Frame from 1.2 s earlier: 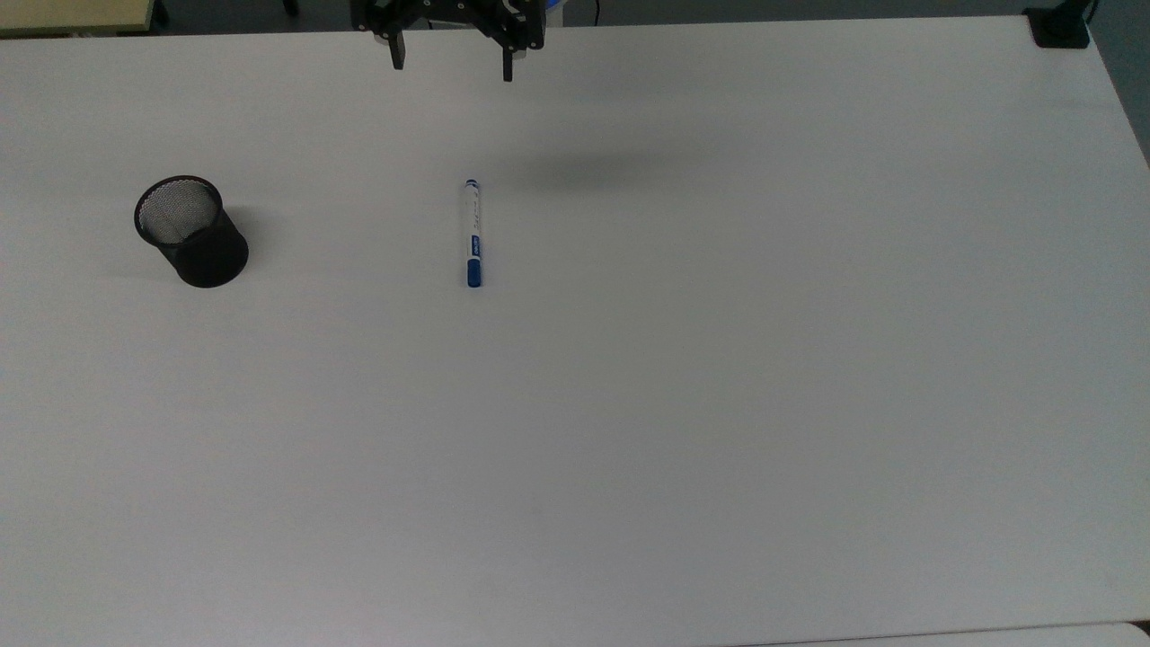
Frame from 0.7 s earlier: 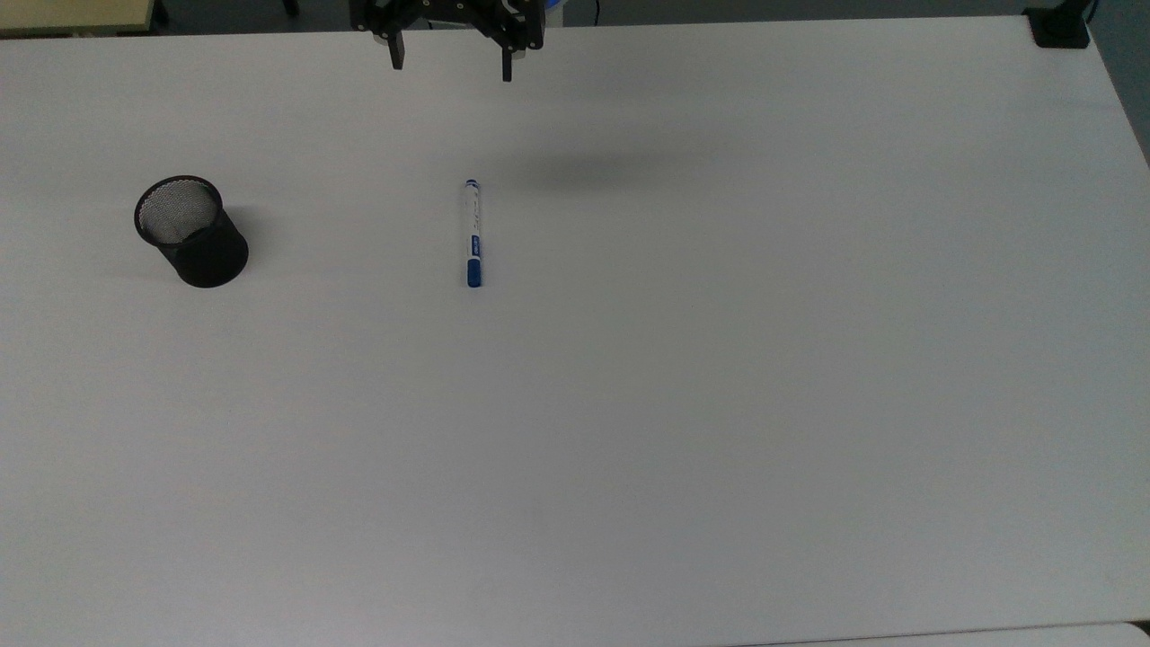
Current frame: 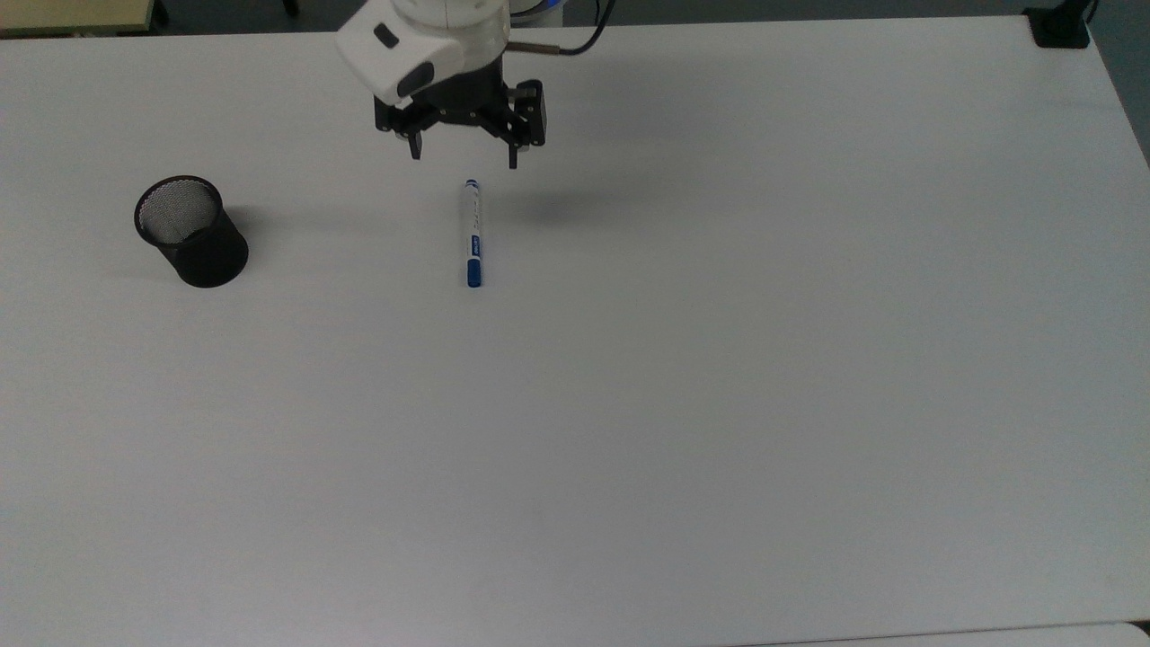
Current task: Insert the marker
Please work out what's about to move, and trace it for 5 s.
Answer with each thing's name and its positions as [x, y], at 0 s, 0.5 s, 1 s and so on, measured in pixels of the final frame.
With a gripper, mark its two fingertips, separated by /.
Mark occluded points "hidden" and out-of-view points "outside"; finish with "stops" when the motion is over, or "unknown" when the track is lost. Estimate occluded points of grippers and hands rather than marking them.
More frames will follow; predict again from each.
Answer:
blue and white marker: [474, 232] [474, 232] [474, 232] [471, 235] [395, 238] [240, 220] [136, 209] [146, 222] [181, 230] stops
gripper: [421, 152]/[510, 160] [433, 223]/[507, 228] [445, 257]/[488, 260] [460, 260]/[473, 261] [386, 267]/[401, 269] [222, 241]/[237, 246] [91, 220]/[105, 226] [123, 237]/[137, 243] [139, 241]/[205, 266] [344, 215]/[437, 228] [430, 74]/[531, 79]

